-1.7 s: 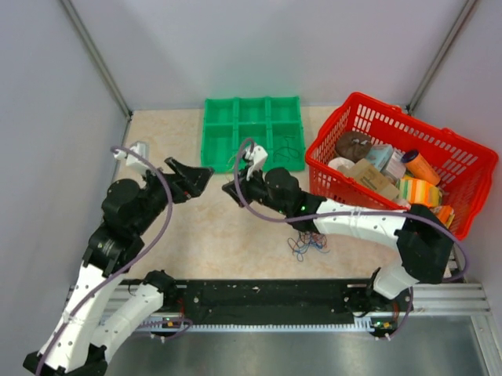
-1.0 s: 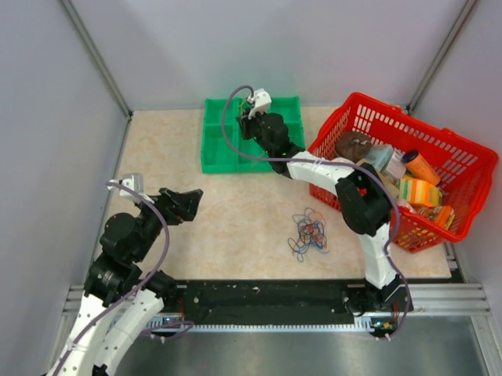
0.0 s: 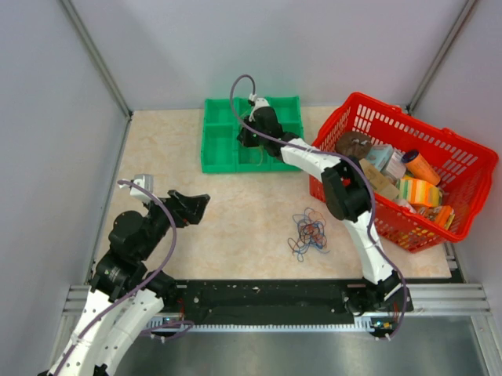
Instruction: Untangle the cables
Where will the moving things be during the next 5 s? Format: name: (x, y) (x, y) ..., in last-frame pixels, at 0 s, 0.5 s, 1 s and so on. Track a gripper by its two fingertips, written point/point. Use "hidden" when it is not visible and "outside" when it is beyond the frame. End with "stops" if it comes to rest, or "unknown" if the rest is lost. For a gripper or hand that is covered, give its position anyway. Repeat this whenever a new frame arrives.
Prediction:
robot's left gripper: (187, 197)/(208, 195) (189, 198)/(209, 197) (192, 200)/(212, 199) (193, 200)/(213, 199) (193, 200)/(213, 199) (195, 202)/(214, 201) (195, 202)/(215, 201) (196, 202)/(216, 201) (196, 203)/(217, 202) (197, 203)/(218, 202) (203, 204)/(222, 204)
robot's right gripper: (237, 139)/(237, 139) (238, 139)/(240, 139) (244, 147)/(252, 147) (247, 146)/(255, 145) (245, 140)/(246, 140) (246, 149)/(246, 149) (248, 153)/(253, 152) (243, 137)/(252, 135) (246, 143)/(250, 142) (248, 155)/(248, 155) (247, 152)/(263, 148)

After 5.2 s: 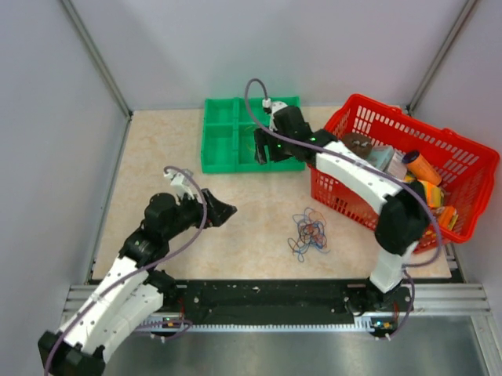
blue cable: (307, 234) (307, 234) (307, 234) (294, 225) (257, 216) (222, 202) (184, 162) (179, 137) (207, 147) (218, 150) (219, 152)
dark purple cable: (308, 233) (308, 233) (308, 233) (295, 228) (258, 224) (236, 234) (229, 241) (233, 243) (236, 245) stops
blue cable: (311, 238) (311, 238) (310, 238) (297, 233) (260, 228) (235, 236) (225, 240) stops
orange cable: (314, 230) (314, 230) (313, 230) (299, 228) (263, 229) (242, 236) (236, 244) (241, 251) (248, 251) stops
dark brown cable: (310, 234) (310, 234) (310, 235) (294, 236) (262, 240) (239, 246) (229, 251) (231, 255) (236, 257) stops
robot's left gripper: (218, 210)/(236, 209) (280, 237)/(296, 239) (289, 223)/(301, 219) (288, 214)/(288, 214) (249, 201)/(249, 201) (219, 180)/(219, 180) (131, 134)/(131, 134) (187, 126)/(187, 126) (198, 125)/(198, 125) (207, 126)/(207, 126) (217, 125)/(217, 125)
robot's right gripper: (256, 158)/(275, 152) (306, 220)/(321, 215) (309, 233)/(320, 229) (296, 246)/(309, 239) (270, 223)/(286, 216) (226, 224)/(240, 216) (236, 219)/(252, 217) (241, 229)/(255, 223) (252, 235)/(266, 227) (262, 228)/(276, 218) (271, 234)/(287, 225)

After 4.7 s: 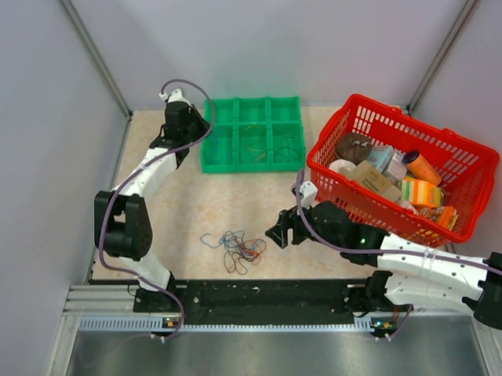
dark purple cable: (238, 246) (238, 246) (240, 246) (246, 246) (251, 246) (257, 243) (263, 240) (270, 239) (275, 226) (289, 207) (287, 203)
blue cable: (227, 240) (227, 240) (229, 241) (233, 243) (237, 245) (244, 244) (252, 242) (255, 243) (256, 242) (257, 239) (253, 240)
orange cable: (250, 250) (250, 250) (252, 251) (255, 253) (259, 256) (262, 254) (264, 252) (269, 253) (270, 252) (265, 249) (264, 248)
dark brown cable: (238, 258) (238, 258) (241, 258) (247, 260) (253, 261) (257, 260) (259, 258) (266, 259) (270, 261) stops
robot's left gripper: (210, 126)/(210, 126) (209, 137)/(222, 131) (199, 189)/(212, 184) (215, 235)/(225, 232) (236, 222)/(248, 219) (245, 227)/(255, 227) (236, 228)/(247, 230) (255, 230)/(263, 238) (263, 234)/(263, 234) (260, 220)/(260, 220) (251, 221)/(251, 221)
robot's right gripper: (266, 232)/(281, 222) (276, 233)/(293, 223) (254, 236)/(271, 224) (241, 249)/(244, 246) (262, 253)/(262, 253) (267, 239)/(267, 239) (272, 236)/(272, 236) (273, 235)/(273, 235) (280, 224)/(280, 224) (328, 192)/(328, 192) (333, 180)/(333, 180)

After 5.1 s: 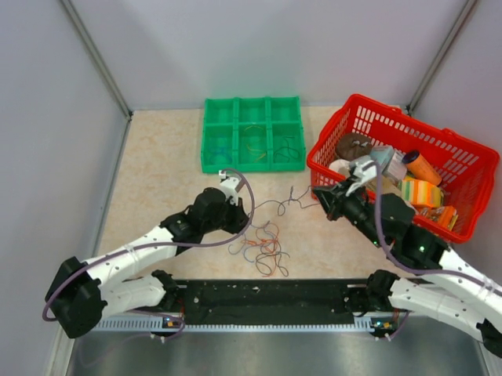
dark purple cable: (285, 203) (276, 204) (268, 188) (251, 161) (232, 139) (237, 163) (239, 179) (243, 184) hidden hidden hidden
robot's left gripper: (250, 221)/(250, 221) (246, 214)/(260, 223) (266, 199)/(272, 205) (244, 148)/(244, 148) (231, 142)/(231, 142) (235, 174)/(235, 174) (239, 185)/(239, 185) (231, 188)/(243, 184) (193, 196)/(211, 199) (209, 208)/(225, 212) (216, 212)/(231, 215)
robot's right gripper: (314, 187)/(314, 187) (288, 193)/(288, 193) (281, 186)/(281, 186) (270, 208)/(287, 193) (254, 211)/(270, 190) (253, 195)/(262, 158) (229, 213)/(234, 188) (239, 193)/(239, 193) (243, 131)/(243, 131) (272, 107)/(272, 107) (274, 105)/(275, 105)

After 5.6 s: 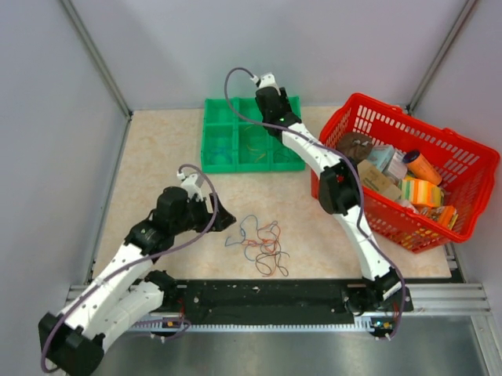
blue cable: (249, 236) (249, 236) (250, 234) (243, 218) (226, 204) (226, 214) (233, 227) (237, 237) (237, 241) (237, 224) (227, 173)
orange cable: (264, 248) (264, 248) (263, 247) (257, 243) (254, 228) (273, 216) (280, 223) (284, 228) stops
dark brown cable: (271, 258) (271, 258) (271, 258) (266, 250) (264, 228) (279, 219) (287, 223) (292, 226) stops
robot's left gripper: (218, 220)/(235, 219) (237, 230)/(251, 229) (247, 218)/(250, 219) (242, 192)/(242, 192) (210, 182)/(210, 182) (216, 196)/(216, 196) (230, 219)/(241, 219) (245, 222)/(253, 223) (238, 230)/(253, 234) (243, 226)/(243, 226) (230, 150)/(230, 150)
robot's right gripper: (272, 111)/(285, 107) (259, 145)/(275, 139) (285, 230)/(299, 223) (270, 249)/(275, 247) (269, 206)/(269, 206) (292, 221)/(292, 221) (298, 226)/(299, 226) stops

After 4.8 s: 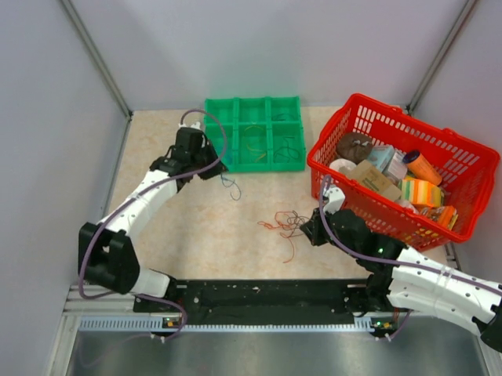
blue cable: (230, 185) (223, 150) (220, 150) (216, 149) stops
orange cable: (282, 230) (282, 231) (282, 231) (282, 231) (276, 235) (266, 238) (263, 238) stops
dark brown cable: (295, 224) (295, 224) (293, 225) (293, 225) (282, 230) (269, 238) (264, 242) (263, 244) stops
robot's left gripper: (226, 170)/(226, 170) (223, 139)/(223, 139) (220, 148)/(220, 148) (206, 153)/(223, 146) (248, 194)/(256, 194) (255, 228)/(267, 232) (264, 228)/(265, 228) (261, 222)/(261, 222) (253, 228)/(253, 228) stops
robot's right gripper: (301, 226)/(301, 226) (302, 226)/(302, 226) (300, 225)/(300, 225) (298, 226)/(299, 225) (289, 230)/(289, 230) (269, 240)/(269, 240) (266, 244)/(266, 244) (275, 230)/(289, 222) (278, 232)/(287, 225) (271, 235)/(279, 227) (271, 232)/(277, 226)

